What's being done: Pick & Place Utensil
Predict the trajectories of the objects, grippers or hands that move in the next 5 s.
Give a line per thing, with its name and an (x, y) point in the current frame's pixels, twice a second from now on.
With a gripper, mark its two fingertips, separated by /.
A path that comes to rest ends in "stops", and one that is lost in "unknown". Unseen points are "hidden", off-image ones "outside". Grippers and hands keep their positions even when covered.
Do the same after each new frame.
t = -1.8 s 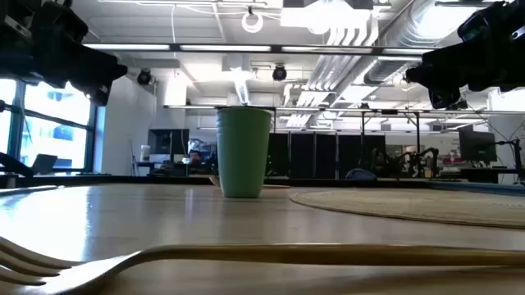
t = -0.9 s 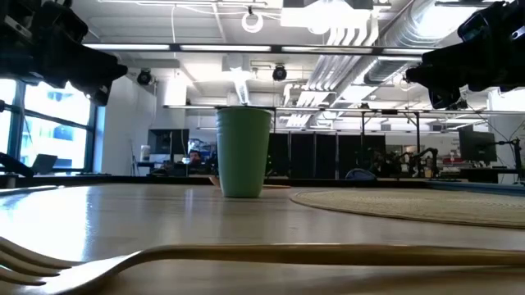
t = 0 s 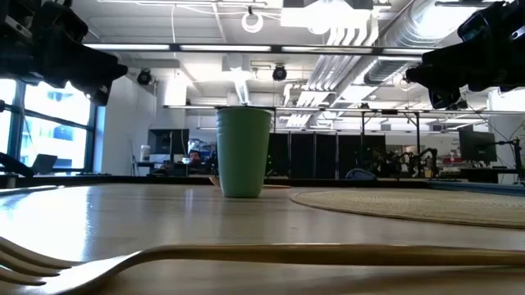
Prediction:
green cup: (243, 152) (243, 152) (243, 152) (243, 152) (243, 152) (243, 152) (243, 152) (243, 152) (243, 152) (237, 152) (232, 152)
robot's left gripper: (123, 72)/(115, 65) (122, 64)/(113, 56) (129, 48)/(121, 39) (127, 43)/(118, 33) (129, 38)/(121, 28) (135, 41)/(129, 33) (136, 44)/(131, 36) (136, 53)/(131, 45) (136, 56)/(131, 49) stops
robot's right gripper: (421, 61)/(407, 74) (421, 61)/(407, 74) (421, 61)/(407, 74) (417, 21)/(405, 40) (395, 23)/(392, 40) (358, 37)/(356, 52) (308, 50)/(308, 63) (286, 103)/(294, 116) (260, 135)/(272, 144) (236, 143)/(249, 149) (203, 132)/(220, 139)

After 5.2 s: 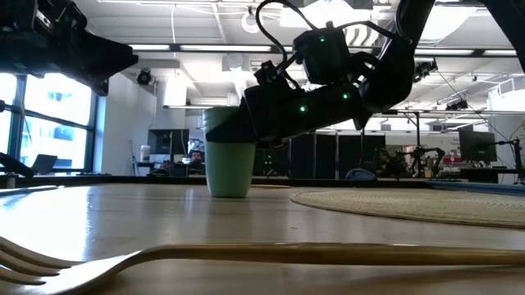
green cup: (230, 152) (243, 124) (307, 129) (372, 135) (411, 147) (440, 154) (451, 156) stops
robot's left gripper: (136, 61)/(131, 54) (136, 61)/(131, 54) (136, 64)/(131, 57) (135, 66)/(130, 59) (135, 66)/(130, 59) (135, 66)/(130, 59) (135, 68)/(130, 62) (134, 74)/(129, 68) stops
robot's right gripper: (205, 137)/(222, 143) (221, 109)/(239, 117) (300, 85)/(325, 88) (364, 113)/(389, 117) (383, 137)/(407, 136) (412, 144)/(435, 141) (423, 149)/(446, 147) (423, 153)/(447, 152) (420, 144)/(445, 144) (425, 151)/(449, 149) (429, 161)/(454, 160)

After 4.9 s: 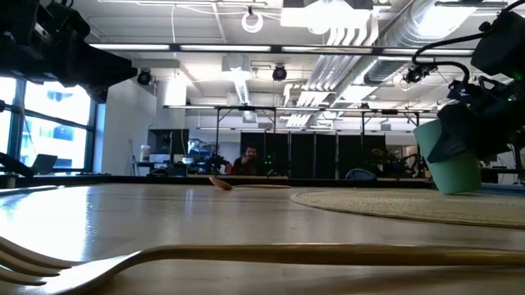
green cup: (450, 156) (452, 155) (452, 157) (451, 157) (447, 156) (450, 156) (450, 156) (450, 156) (450, 156) (451, 156) (459, 147)
robot's right gripper: (428, 160)/(453, 159) (445, 176)/(468, 176) (451, 162)/(476, 166) (454, 155)/(478, 160) (454, 143)/(479, 156) (465, 104)/(496, 118) (423, 101)/(449, 111) (428, 130)/(449, 131) (425, 131)/(435, 131) (432, 131)/(434, 131) (443, 124)/(444, 124)

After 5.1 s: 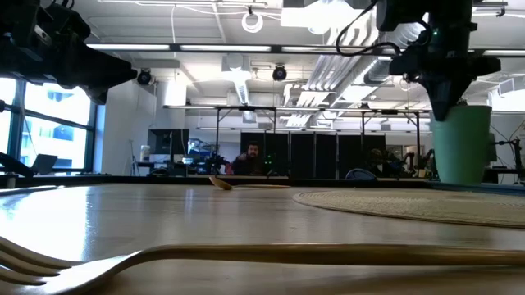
green cup: (461, 144) (469, 154) (461, 157) stops
robot's left gripper: (134, 76)/(129, 70) (134, 76)/(129, 70) (134, 76)/(129, 70) (134, 76)/(129, 70) (134, 76)/(129, 70) (134, 76)/(129, 70) (134, 76)/(129, 70) (134, 76)/(129, 70) (133, 69)/(127, 62) outside outside
robot's right gripper: (441, 121)/(442, 121) (449, 130)/(450, 130) (443, 131)/(445, 130) (446, 135)/(450, 134) (447, 136)/(455, 133) (423, 109)/(435, 108) (336, 47)/(342, 58) (257, 62)/(262, 77) (183, 47)/(192, 60) (179, 59)/(189, 67) (183, 61)/(192, 67)

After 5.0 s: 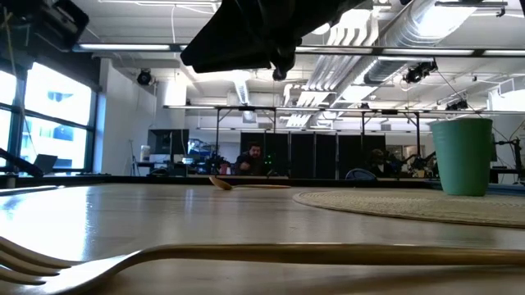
robot's right gripper: (183, 61)/(192, 67) (193, 57)/(202, 64) (211, 40)/(219, 49) (219, 35)/(226, 46) (219, 36)/(226, 47) (218, 36)/(226, 47) (218, 36)/(226, 47) (218, 36)/(226, 47) (221, 40)/(228, 50) (225, 44)/(232, 53) (237, 18)/(243, 29)

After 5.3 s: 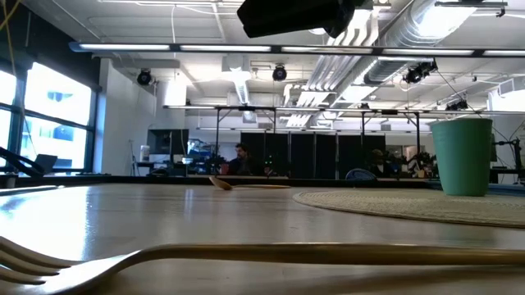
light blue bowl: hidden (0, 90) (70, 98) (204, 117) (266, 133) (267, 159) (266, 166) stops
robot's left gripper: outside outside outside (182, 99)/(182, 99) (234, 123)/(234, 123) (226, 150)/(225, 150) (224, 148)/(213, 148) (201, 94)/(189, 90) (173, 86)/(164, 82) (166, 95)/(160, 92) (169, 94)/(163, 91)
robot's right gripper: (239, 21)/(244, 32) (243, 17)/(248, 28) (295, 3)/(295, 13) (388, 19)/(388, 20) (450, 37)/(450, 38) (417, 84)/(416, 85) (374, 97)/(368, 106) (309, 100)/(311, 106) (255, 99)/(259, 104) (240, 131)/(244, 133) (252, 151)/(254, 150)

